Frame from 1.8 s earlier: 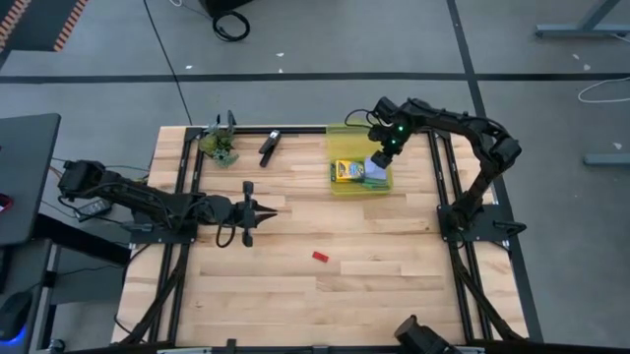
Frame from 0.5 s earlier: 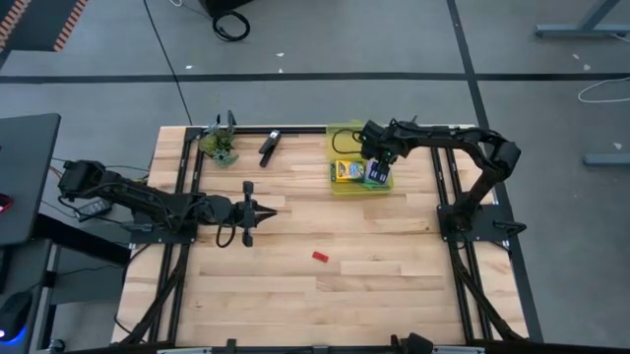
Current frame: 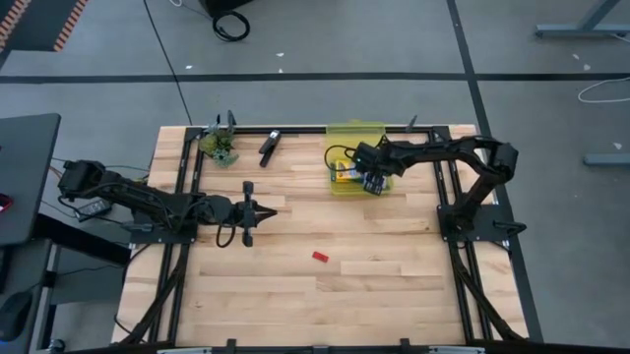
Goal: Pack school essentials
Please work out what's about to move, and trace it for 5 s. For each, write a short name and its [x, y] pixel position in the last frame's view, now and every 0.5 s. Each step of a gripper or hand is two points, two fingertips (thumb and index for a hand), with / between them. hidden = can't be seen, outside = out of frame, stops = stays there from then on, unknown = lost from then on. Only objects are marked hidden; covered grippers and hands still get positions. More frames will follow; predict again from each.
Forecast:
robot's right gripper: [374, 175]/[378, 164] [374, 179]/[377, 167] [373, 183]/[378, 171] [374, 188]/[377, 178] [373, 185]/[376, 177] [373, 185]/[374, 182] [375, 180]/[375, 179] [375, 175]/[375, 175] [378, 180]/[378, 180] [376, 176]/[376, 176] [377, 181]/[377, 181]

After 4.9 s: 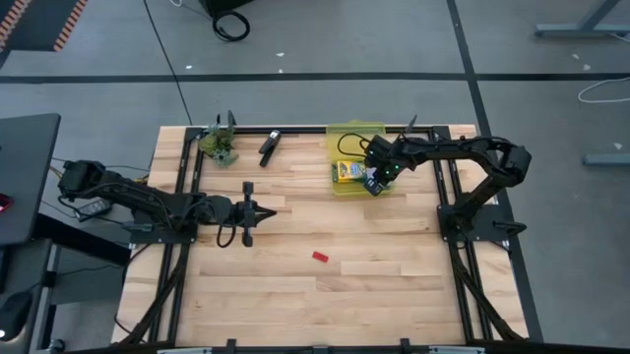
robot's left gripper: [277, 211]/[277, 212] [277, 212]/[277, 212] [277, 212]/[277, 213] [276, 212]/[276, 213] [275, 212]/[275, 214] [268, 215]/[268, 216] [266, 228]/[265, 230] [260, 231]/[260, 233] [252, 224]/[251, 226] [246, 221]/[245, 223] [245, 221]/[245, 223]
robot's right gripper: [377, 181]/[377, 181] [376, 180]/[376, 180] [374, 177]/[374, 177] [367, 182]/[367, 182] [341, 185]/[341, 185] [329, 206]/[332, 199] [323, 232]/[327, 222] [320, 245]/[324, 235] [313, 249]/[317, 239] [310, 255]/[314, 244] [316, 260]/[319, 248]

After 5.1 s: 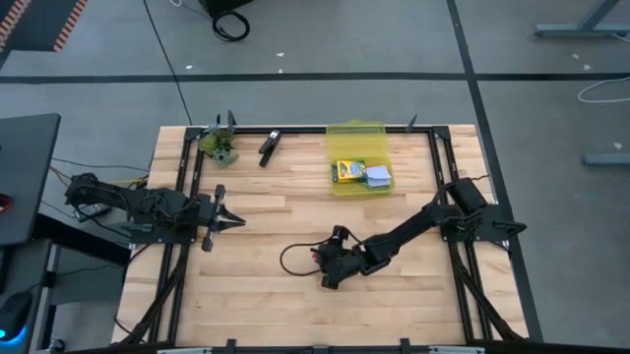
small red eraser: [320, 257] [320, 257] hidden hidden hidden hidden [355, 187] stops
robot's left gripper: [245, 221]/[245, 223] [245, 220]/[245, 223] [245, 220]/[245, 223] [245, 221]/[245, 223] [245, 221]/[245, 223] [245, 221]/[245, 223] [245, 221]/[245, 223] [245, 221]/[245, 223] [245, 220]/[245, 223] [247, 214]/[247, 215] [244, 195]/[244, 195]
robot's right gripper: [316, 260]/[319, 248] [320, 264]/[322, 255] [323, 259]/[324, 255] [325, 253]/[325, 251] [330, 228]/[331, 226] [351, 207]/[352, 206] [352, 190]/[352, 189] [352, 191]/[353, 188] [352, 186]/[353, 179] [362, 176]/[364, 169] [378, 171]/[381, 164]

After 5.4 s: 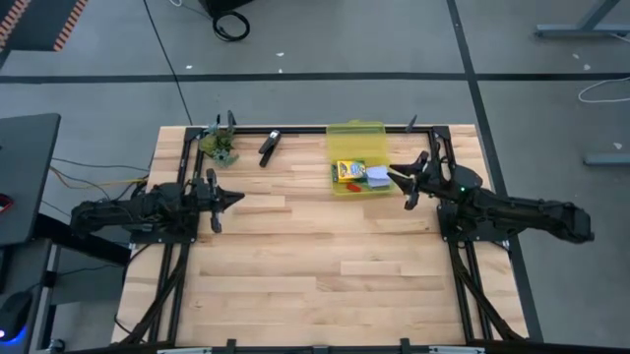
human hand: outside outside outside outside outside [0, 351]/[11, 331] [0, 327]/[9, 305] [0, 317]/[10, 293] stops
robot's right gripper: [387, 172]/[389, 165] [385, 185]/[385, 182] [385, 194]/[385, 193] stops

